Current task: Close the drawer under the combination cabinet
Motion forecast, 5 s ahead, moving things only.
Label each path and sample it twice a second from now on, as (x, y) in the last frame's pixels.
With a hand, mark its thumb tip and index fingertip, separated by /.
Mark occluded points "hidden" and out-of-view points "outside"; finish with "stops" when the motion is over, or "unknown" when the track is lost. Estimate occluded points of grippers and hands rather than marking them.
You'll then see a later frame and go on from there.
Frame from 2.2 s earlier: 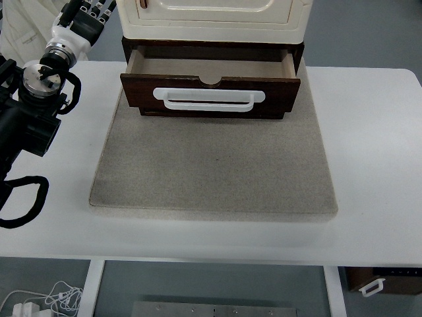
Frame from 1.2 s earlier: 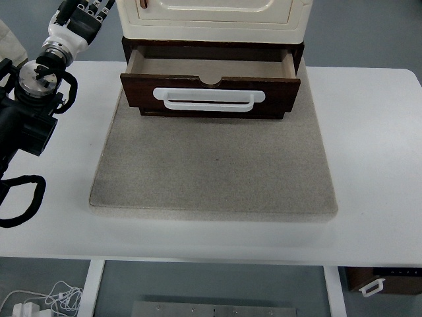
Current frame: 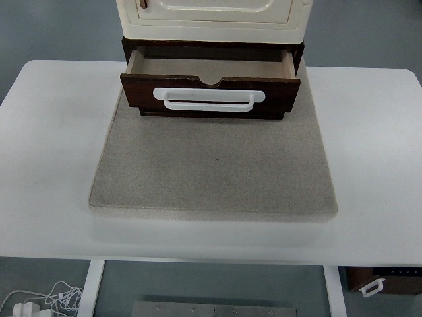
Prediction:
black and white robot hand: outside outside outside outside (272, 161)/(330, 94) (221, 212)/(272, 171) (197, 200)/(240, 165) (194, 183)/(232, 148) (195, 175)/(231, 140) (201, 167)/(233, 132) (205, 155)/(233, 119)

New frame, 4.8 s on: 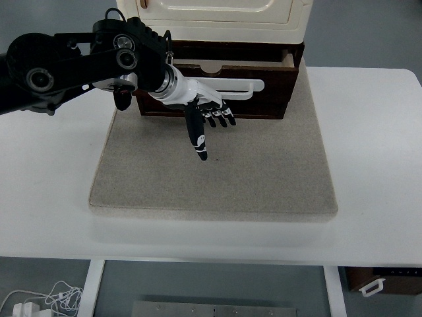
black and white robot hand: (204, 159)/(235, 124) (205, 148)/(230, 113) (200, 138)/(222, 102) (199, 135)/(220, 99) (201, 135)/(223, 98) (200, 135)/(221, 99) (208, 136)/(231, 99) (224, 147)/(253, 110) outside outside outside

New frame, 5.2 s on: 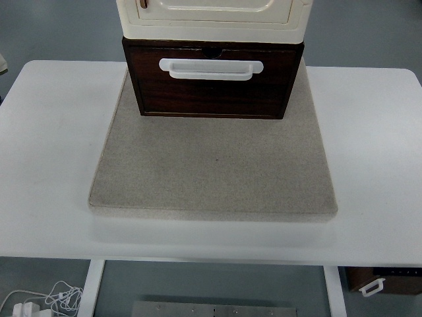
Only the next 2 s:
black and white robot hand: outside outside (30, 0)/(48, 0) (54, 0)/(64, 0) (73, 2)/(80, 0)

